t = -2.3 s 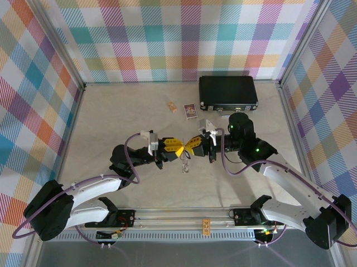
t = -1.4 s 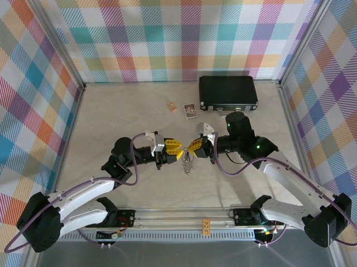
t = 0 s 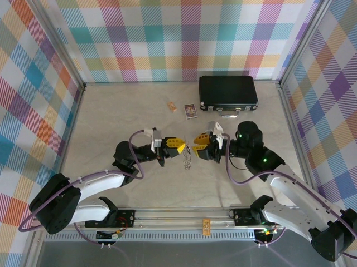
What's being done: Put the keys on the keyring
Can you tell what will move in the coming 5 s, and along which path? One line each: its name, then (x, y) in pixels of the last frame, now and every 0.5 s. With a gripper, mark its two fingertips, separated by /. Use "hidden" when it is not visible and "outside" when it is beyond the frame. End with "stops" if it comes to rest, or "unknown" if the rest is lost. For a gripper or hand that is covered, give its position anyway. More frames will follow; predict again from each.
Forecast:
metal keyring plate with small rings: (186, 152) (187, 154) (187, 154) (186, 153) (187, 154) (188, 158) (188, 160) (187, 160) stops
key with black tag: (188, 149) (189, 150) (189, 150) (188, 150) (189, 152) (191, 154) (190, 156) (189, 158) stops
robot's left gripper: (185, 143)/(185, 144) (184, 143)/(184, 143) (184, 142)/(184, 142) (185, 143)/(185, 143) (183, 142)/(183, 146) (184, 147)/(185, 151) (184, 149)/(184, 153) (184, 150)/(185, 153) stops
robot's right gripper: (192, 148)/(194, 142) (189, 144)/(190, 139) (188, 145)/(189, 139) (186, 142)/(187, 140) (188, 144)/(188, 144) (191, 147)/(191, 147) (187, 152)/(187, 152) stops

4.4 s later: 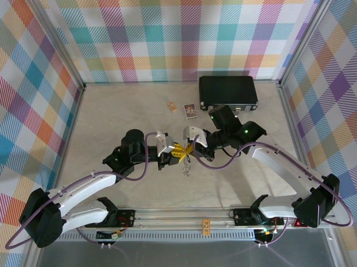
metal keyring plate with small rings: (186, 160) (185, 160) (186, 158) (186, 155) (186, 153) (187, 151) (185, 150) (185, 151) (188, 155) stops
key with black tag: (188, 158) (188, 158) (188, 157) (188, 151) (189, 148) (190, 148) (190, 146) (191, 144) stops
robot's left gripper: (184, 151)/(185, 155) (185, 151)/(185, 155) (185, 153)/(185, 153) (185, 146)/(185, 146) (185, 141)/(185, 141) (185, 142)/(185, 142) (186, 142)/(186, 143) (187, 143)/(187, 143) stops
robot's right gripper: (187, 153)/(187, 152) (186, 153)/(186, 153) (187, 153)/(187, 150) (191, 154)/(193, 147) (188, 150)/(190, 145) (188, 149)/(188, 149) (188, 149)/(188, 149) (190, 146)/(190, 146) stops

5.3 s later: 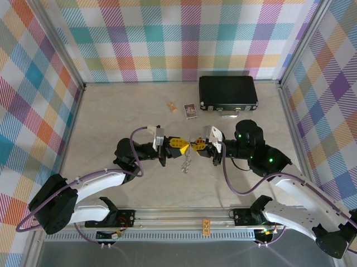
metal keyring plate with small rings: (187, 154) (192, 154) (192, 153) (182, 148) (172, 137) (163, 125) (161, 125) (169, 138) (176, 142) (182, 145) (185, 147)
key with black tag: (194, 144) (196, 142) (196, 140) (187, 132) (177, 130) (166, 127) (165, 131) (177, 144) (187, 150) (197, 155) (201, 159)
robot's left gripper: (189, 145)/(189, 145) (189, 146)/(189, 146) (187, 141)/(188, 149) (162, 128)/(174, 148) (142, 128)/(159, 144) (134, 130)/(152, 144) (135, 130)/(153, 144) (137, 130)/(155, 144) stops
robot's right gripper: (193, 146)/(193, 145) (195, 144)/(195, 144) (196, 141)/(196, 141) (187, 134)/(187, 134) (161, 114)/(161, 114) (153, 116)/(153, 116) (164, 133)/(164, 133) (179, 147)/(179, 147) (193, 156)/(193, 156) (199, 159)/(199, 159) (203, 165)/(203, 165)

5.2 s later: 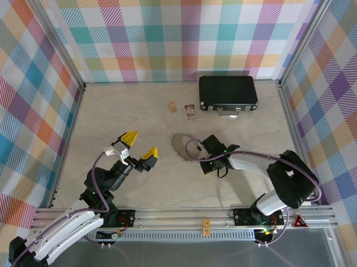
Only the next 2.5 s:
robot's left gripper: (138, 133)/(155, 146) (137, 133)/(155, 145) (129, 129)/(150, 131) (111, 126)/(132, 124) (115, 135)/(134, 135) (111, 132)/(130, 130)
robot's right gripper: (204, 166)/(204, 166) (205, 163)/(213, 160) (219, 144)/(240, 140) (231, 136)/(252, 134) (235, 130)/(255, 129) (236, 128)/(255, 128)

